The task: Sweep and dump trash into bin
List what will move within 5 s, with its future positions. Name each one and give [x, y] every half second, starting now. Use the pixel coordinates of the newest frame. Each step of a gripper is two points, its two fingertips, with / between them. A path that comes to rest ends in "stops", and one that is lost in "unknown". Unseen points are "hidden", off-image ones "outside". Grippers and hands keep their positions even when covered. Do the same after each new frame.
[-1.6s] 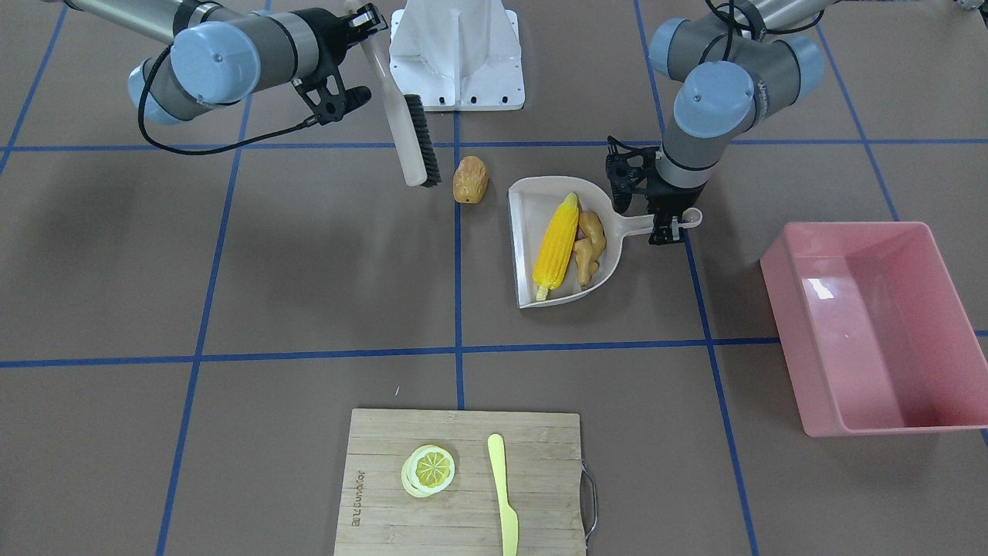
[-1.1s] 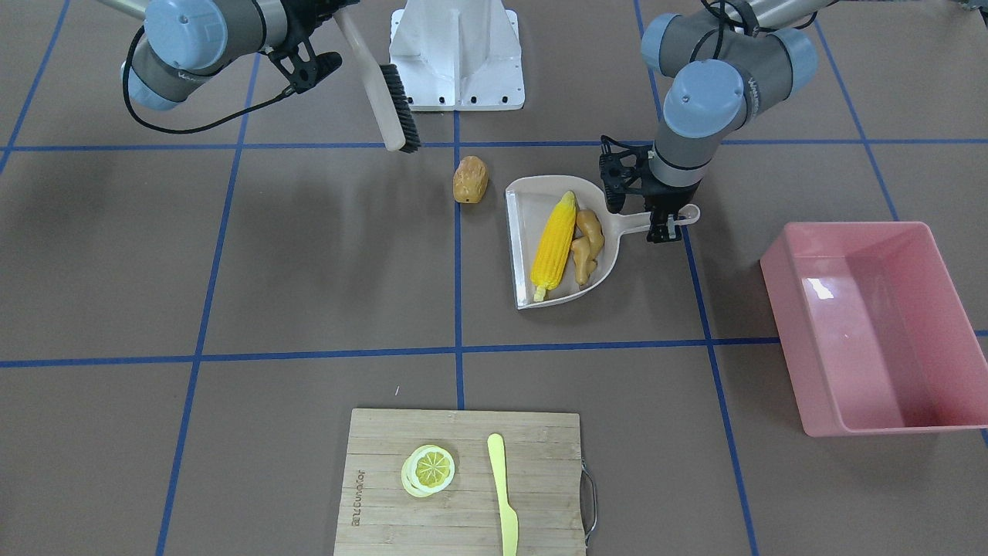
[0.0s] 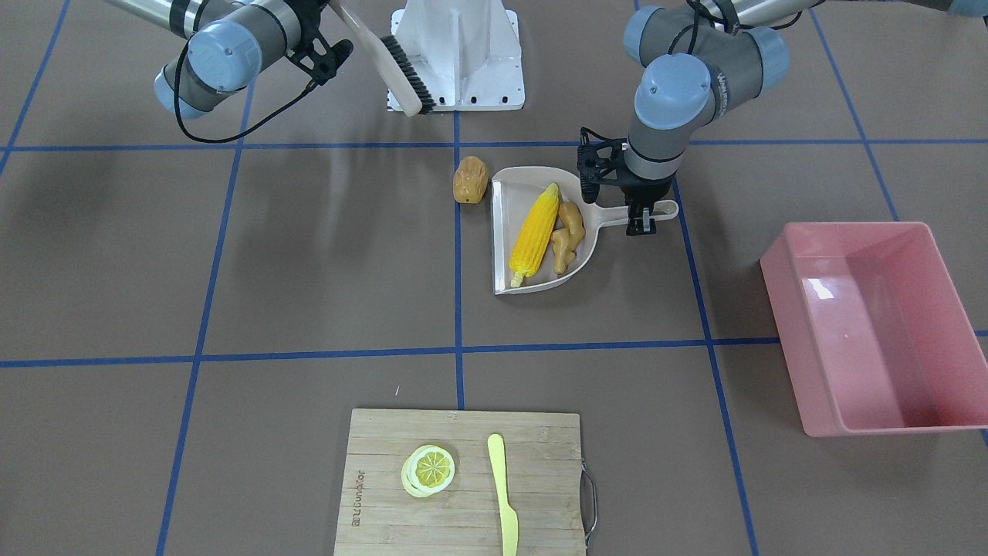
white brush with black bristles: [394, 66] [398, 72] [402, 78] [407, 83] [413, 89] [419, 94] [424, 99] [429, 108] [433, 122] [433, 135] [428, 149]
brown potato: [469, 179] [469, 179] [469, 179] [469, 179] [469, 179] [469, 179] [469, 179] [469, 185] [469, 198] [470, 211] [470, 224]
robot's right gripper: outside outside outside outside/[357, 3] [370, 1]/[361, 10] [377, 8]/[369, 17] [388, 16]/[380, 25] [396, 25]/[387, 34] [401, 41]/[392, 49] [408, 51]/[399, 59] [416, 61]/[406, 68]

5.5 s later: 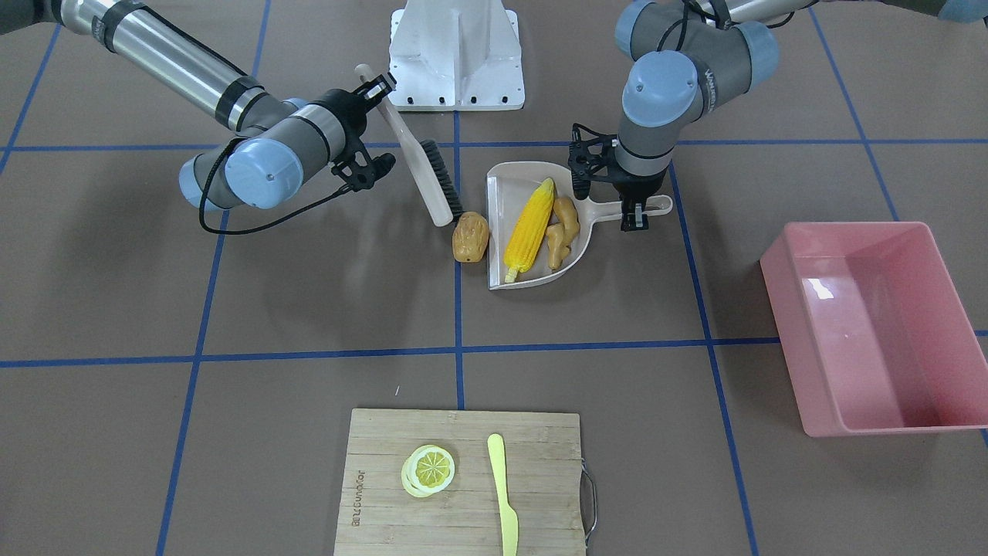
white brush with black bristles: [423, 162] [407, 164] [390, 165] [374, 167] [396, 171] [416, 178] [430, 192] [439, 207] [446, 218] [452, 227] [466, 229]
brown potato: [471, 236] [471, 236] [471, 236] [471, 236] [471, 236] [471, 237] [472, 238] [474, 239] [478, 241] [482, 242] [488, 249]
robot's right gripper: [396, 75]/[386, 83] [356, 96]/[346, 103] [368, 95]/[357, 100] [390, 78]/[380, 85] [411, 78]/[403, 85] [430, 97]/[421, 103] [445, 112]/[437, 119] [457, 129]/[447, 135] [468, 140]/[458, 146] [483, 145]/[472, 151] [500, 149]/[489, 155]

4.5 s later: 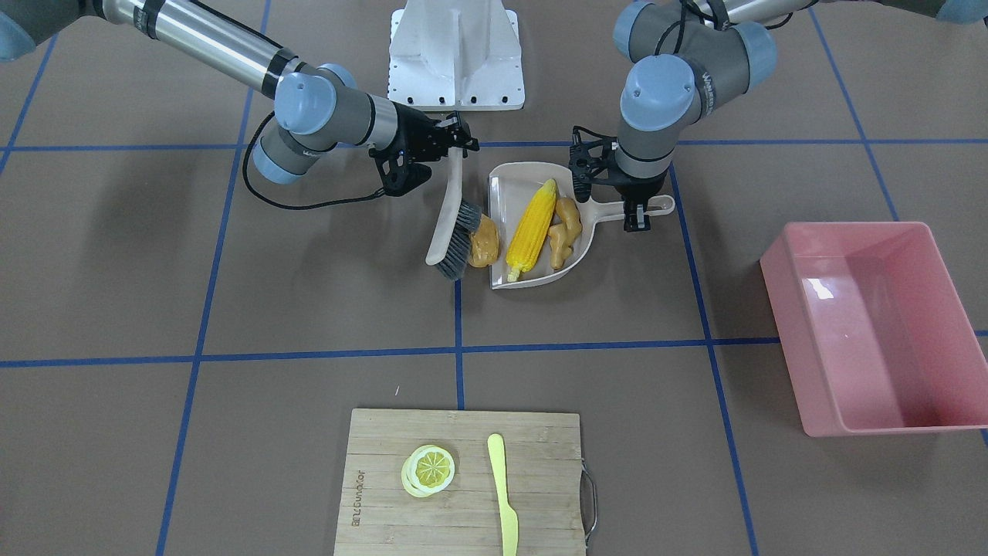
white brush with black bristles: [452, 227] [467, 229] [480, 233] [475, 244] [469, 256] [455, 271] [441, 287] [431, 298] [443, 286] [455, 274] [462, 256]
brown potato: [482, 242] [488, 249] [494, 255] [494, 263] [493, 269] [490, 268] [487, 267] [485, 265] [486, 261] [487, 256] [490, 241]
robot's right gripper: [483, 145]/[473, 151] [500, 149]/[490, 155] [520, 157]/[509, 163] [527, 155]/[516, 161] [485, 168]/[474, 174] [416, 193]/[406, 201] [385, 210]/[376, 220] [394, 224]/[386, 236] [410, 218]/[402, 230] [415, 201]/[407, 212] [424, 184]/[416, 194]

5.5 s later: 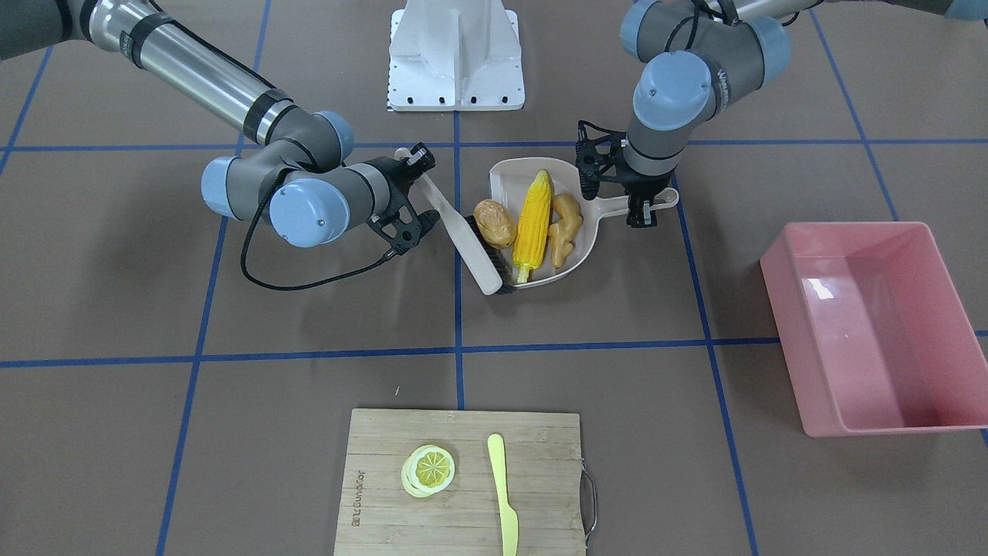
white brush with black bristles: [466, 236] [473, 225] [480, 214] [481, 209] [478, 210] [474, 211] [432, 225] [354, 250] [257, 279] hidden hidden
white dustpan: [550, 221] [548, 225] [547, 228] [543, 230] [536, 230] [530, 230] [515, 227] [493, 222] [478, 219] [521, 235] [615, 267]
yellow corn cob: [533, 224] [532, 229] [531, 234] [528, 236] [522, 236] [517, 236] [504, 235] [485, 233] [473, 232] [521, 247] [621, 277]
tan ginger root: [563, 229] [564, 234] [565, 239] [561, 242] [555, 243] [548, 245] [536, 244] [519, 241] [509, 240] [555, 252] [650, 273]
brown potato: [494, 222] [501, 212] [508, 202] [511, 194] [510, 188] [510, 182] [499, 175] [480, 167] [465, 159] [500, 169] [580, 195]
robot's left gripper: [628, 223]/[625, 206] [625, 226]/[622, 209] [624, 229]/[621, 213] [622, 233]/[619, 216] [615, 235]/[612, 218] [607, 236]/[604, 219] [599, 235]/[595, 218] [582, 231]/[577, 213] [561, 224]/[554, 206] [586, 238]/[576, 219] [661, 252]/[646, 232]
robot's right gripper: [435, 157]/[425, 167] [450, 143]/[439, 150] [465, 126]/[453, 133] [484, 115]/[471, 121] [492, 109]/[479, 115] [479, 111]/[464, 117] [436, 117]/[421, 123] [357, 139]/[342, 146] [266, 172]/[253, 178] [168, 197]/[154, 203] [47, 183]/[29, 187]

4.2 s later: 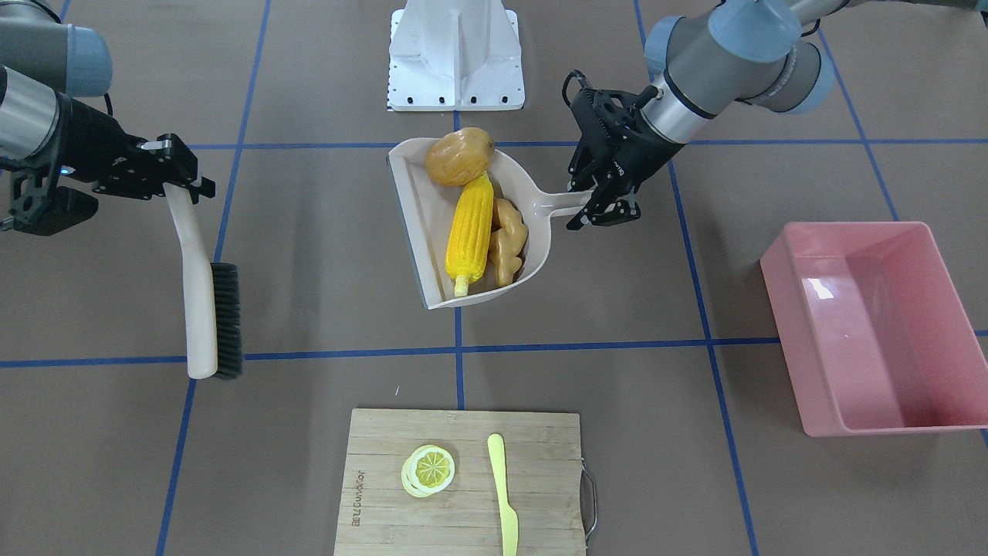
white brush with black bristles: [204, 295] hidden hidden hidden hidden hidden hidden hidden [35, 293] [37, 283] [37, 283]
white dustpan: [472, 219] [567, 251] [661, 282] [753, 296] [842, 259] [904, 232] [917, 222] [930, 213] stops
yellow corn cob: [469, 232] [570, 262] [670, 291] [767, 304] [855, 267] [917, 240] [930, 231] [944, 223] [953, 220] [956, 225] [946, 224]
tan ginger root: [506, 241] [602, 262] [697, 284] [767, 300] hidden hidden hidden hidden [961, 193] stops
brown potato: [459, 156] [539, 182] [620, 208] [701, 220] [783, 195] [843, 178] [859, 176] [876, 174] [889, 176] [892, 187] [886, 188]
robot's left gripper: [564, 227]/[556, 209] [614, 245]/[601, 226] [716, 258]/[698, 239] [821, 259]/[798, 242] [901, 214]/[877, 201] [937, 176]/[914, 165] [963, 158]/[940, 149] [971, 152]/[948, 144] [975, 150]/[953, 143] [973, 144]/[951, 137] [969, 136]/[947, 129]
robot's right gripper: [219, 190]/[205, 196] [114, 192]/[98, 197] outside outside outside [20, 227]/[4, 226] [62, 224]/[47, 224] [68, 221]/[52, 221] [81, 215]/[29, 215] [71, 213]/[19, 214] [3, 240]/outside

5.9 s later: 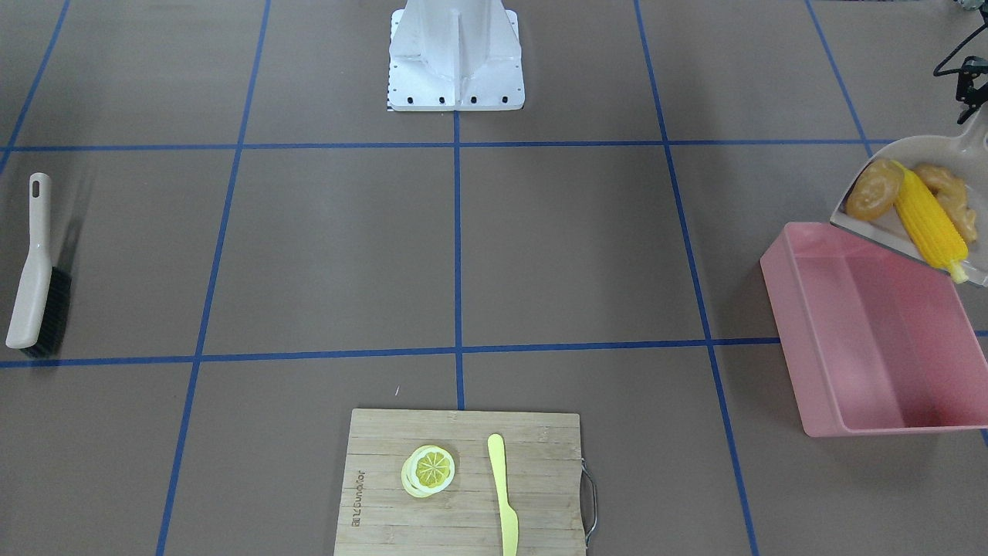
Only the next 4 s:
white dustpan: [928, 205] [927, 209] [927, 213] [930, 212] [933, 211] [942, 206] [955, 196] [953, 199] [966, 218]
yellow corn cob: [929, 221] [929, 225] [928, 231] [909, 260] [891, 290] [875, 327] [869, 367] stops
tan ginger root: [953, 202] [953, 206] [950, 213] [925, 243] [900, 274] [884, 303] [889, 325] [903, 329] [903, 328]
brown potato: [874, 190] [875, 195] [875, 199] [878, 203] [880, 206] [885, 208] [887, 233] [864, 316] [862, 318]
robot's left gripper: [984, 128]/[962, 120] outside/[966, 120] outside/[971, 125] outside/[974, 125] outside outside outside outside outside

